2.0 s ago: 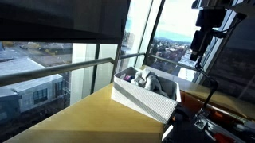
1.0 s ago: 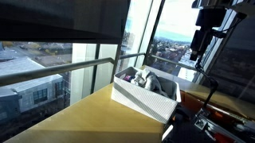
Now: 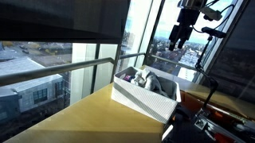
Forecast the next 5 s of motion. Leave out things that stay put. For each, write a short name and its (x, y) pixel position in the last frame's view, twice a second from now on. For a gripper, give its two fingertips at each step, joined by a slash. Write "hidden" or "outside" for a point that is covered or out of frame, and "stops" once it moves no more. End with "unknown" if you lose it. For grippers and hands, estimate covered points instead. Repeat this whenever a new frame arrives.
light grey knit cloth: (149, 82) (149, 82) (150, 85) (151, 89) (151, 91) (154, 87) (158, 59) (154, 38) (142, 43) (130, 72) (113, 103)
pink garment: (131, 81) (131, 81) (132, 82) (132, 83) (133, 83) (135, 83) (144, 78) (138, 82) (125, 108) (122, 127) hidden
dark teal garment: (137, 81) (137, 81) (138, 83) (139, 85) (141, 86) (144, 85) (148, 70) (144, 58) (131, 65) (122, 90) (104, 109)
gripper: (179, 48)/(171, 50) (162, 54)/(152, 53) (152, 72)/(142, 72) (151, 90)/(141, 92) (150, 95)/(144, 96) (153, 89)/(151, 89) (158, 61)/(158, 60) (154, 36)/(154, 35) (138, 35)/(138, 35) (129, 65)/(128, 65) (113, 86)/(112, 86)

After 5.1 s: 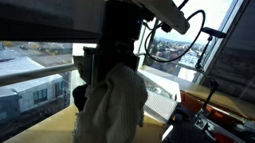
light grey knit cloth: (111, 107) (104, 110) (103, 117) (102, 125) stops
dark teal garment: (102, 111) (102, 113) (101, 119) (100, 126) stops
lavender checkered garment: (147, 89) (147, 89) (147, 89) (147, 89) (147, 89) (147, 89) (147, 89) hidden hidden (137, 85) (136, 78)
peach cloth: hidden (143, 85) (143, 85) (143, 85) (143, 85) (143, 85) (143, 85) hidden hidden (144, 85) (144, 76)
pale green cloth: (160, 93) (160, 93) (160, 93) (160, 93) (160, 93) (160, 93) (160, 93) (160, 94) (159, 93) (155, 88) (153, 74)
gripper: (110, 92)/(109, 92) (104, 95)/(103, 95) (113, 86)/(104, 88) (125, 75)/(105, 77) (142, 68)/(128, 69) (148, 78)/(137, 79) (148, 90)/(137, 91) (147, 95)/(136, 95) (144, 94)/(139, 94) (144, 88)/(143, 88) (145, 68)/(143, 67)

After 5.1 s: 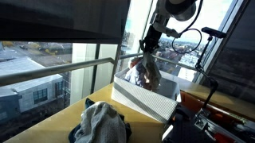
lavender checkered garment: (136, 76) (130, 60) (114, 50) (90, 63) (85, 79) (82, 97) (81, 121) (79, 130) (82, 129) stops
peach cloth: (143, 73) (148, 45) (156, 18) (152, 18) (128, 46) (108, 76) (102, 104) (99, 109) (102, 108) (102, 106) (102, 106)
pale green cloth: (153, 71) (157, 41) (163, 17) (161, 15) (144, 35) (128, 60) (126, 98) (131, 123) (135, 126) (142, 125) (143, 125)
gripper: (145, 59)/(144, 59) (149, 22)/(148, 22) outside outside outside (113, 36)/(110, 36) (112, 85)/(109, 86) (123, 118)/(121, 119) (127, 115)/(120, 120) (132, 84)/(115, 92) (141, 56)/(126, 57)

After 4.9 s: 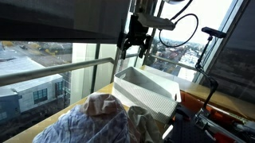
gripper: (140, 58)/(124, 59) (152, 54)/(138, 53) (154, 62)/(141, 62) (149, 76)/(137, 76) (139, 84)/(126, 83) (134, 89)/(121, 88) (128, 98)/(118, 97) (128, 98)/(125, 98) (136, 84)/(136, 84) (138, 55)/(138, 54) (136, 43)/(135, 43)

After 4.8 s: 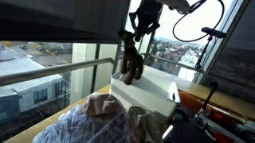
brown plush animal: (131, 57) (133, 79) (130, 94) (124, 105) (123, 109) stops
gripper: (137, 41)/(136, 41) (138, 62)/(137, 62) (143, 81)/(141, 82) (149, 81)/(136, 85) (159, 69)/(144, 71) (164, 75)/(152, 76) (164, 88)/(157, 92) (165, 96)/(163, 103) (160, 96)/(160, 104) (160, 100)/(160, 109) (159, 103)/(159, 108)

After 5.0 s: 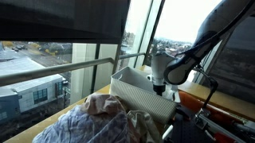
gripper: (159, 103)/(159, 108) (160, 105)/(160, 105) (162, 105)/(162, 105) (163, 103)/(163, 103) (161, 85)/(161, 85) (166, 79)/(165, 82) (171, 96)/(167, 105) (171, 105)/(167, 115) (168, 109)/(165, 115) (165, 107)/(164, 108) (164, 101)/(163, 101)

